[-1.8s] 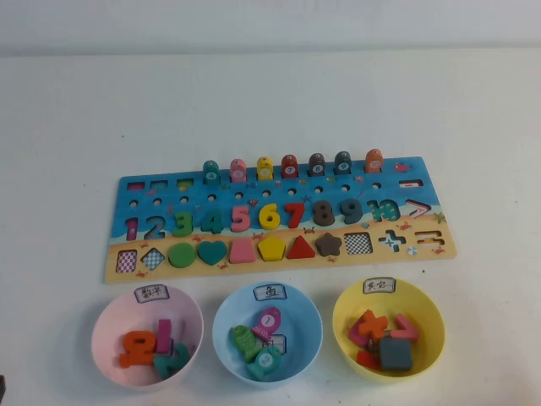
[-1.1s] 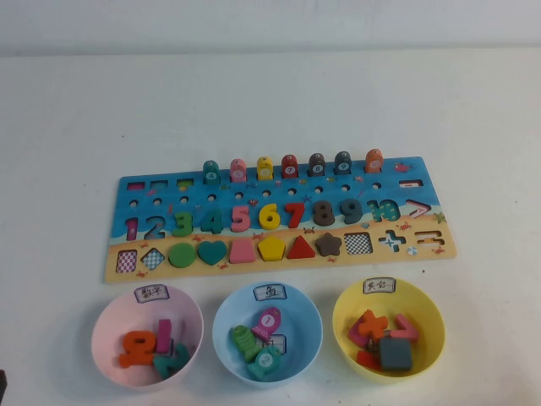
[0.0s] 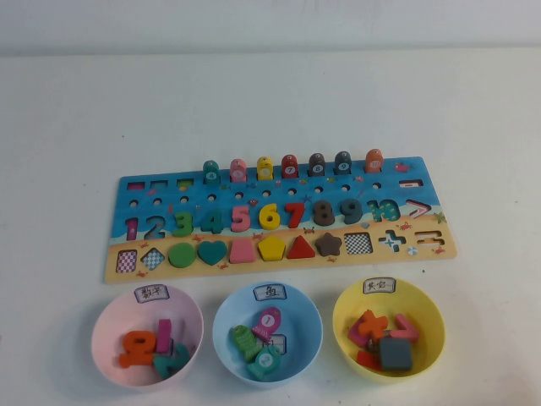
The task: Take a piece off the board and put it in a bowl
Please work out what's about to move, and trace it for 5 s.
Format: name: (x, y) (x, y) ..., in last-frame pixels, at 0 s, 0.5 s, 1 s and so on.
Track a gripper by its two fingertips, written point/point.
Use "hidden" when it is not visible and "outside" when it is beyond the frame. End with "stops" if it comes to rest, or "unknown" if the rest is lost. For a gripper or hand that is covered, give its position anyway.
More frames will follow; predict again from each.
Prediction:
robot's left gripper: outside (50, 290)/(50, 290) (121, 234)/(121, 234) (171, 232)/(171, 232) (174, 237)/(175, 241) (178, 236)/(178, 257) (182, 217)/(186, 248) (174, 231)/(170, 263) (178, 230)/(173, 263) (178, 226)/(172, 259) (195, 243)/(189, 276)

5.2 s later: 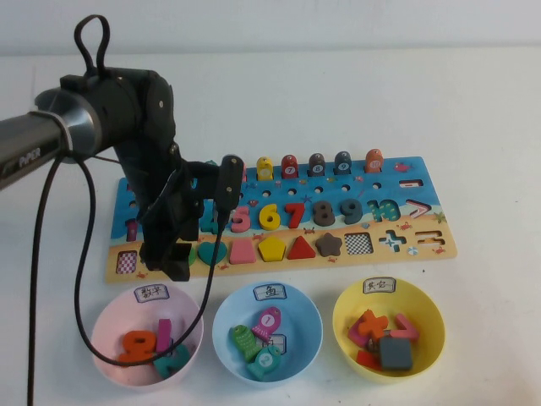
green round block: (182, 255) (182, 255) (182, 255) (182, 256) (183, 257) (185, 259) (188, 234) (240, 226) (330, 278) hidden hidden
robot's left gripper: (188, 242)/(181, 275) (188, 239)/(181, 272) (187, 246)/(179, 278) (174, 244)/(169, 271) (178, 248)/(175, 268) (179, 250)/(177, 267) (179, 240)/(178, 258) (206, 194)/(210, 212) (330, 263)/(335, 285) (362, 312)/(369, 334) (359, 321)/(366, 342)

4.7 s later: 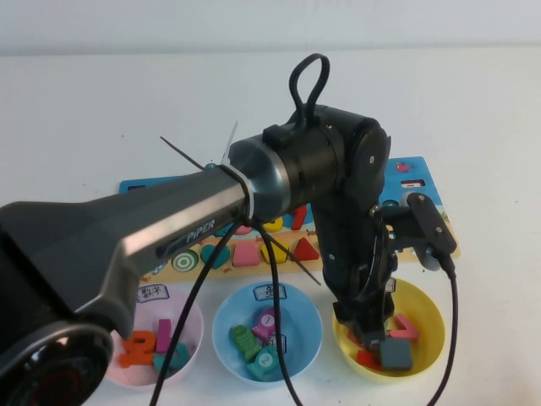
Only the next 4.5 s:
robot's left gripper: (361, 314)/(368, 336) (359, 317)/(368, 348) (396, 262)/(399, 270) (347, 237)/(347, 237) (232, 281)/(232, 281) (152, 327)/(152, 328) (151, 335)/(151, 335) outside outside outside

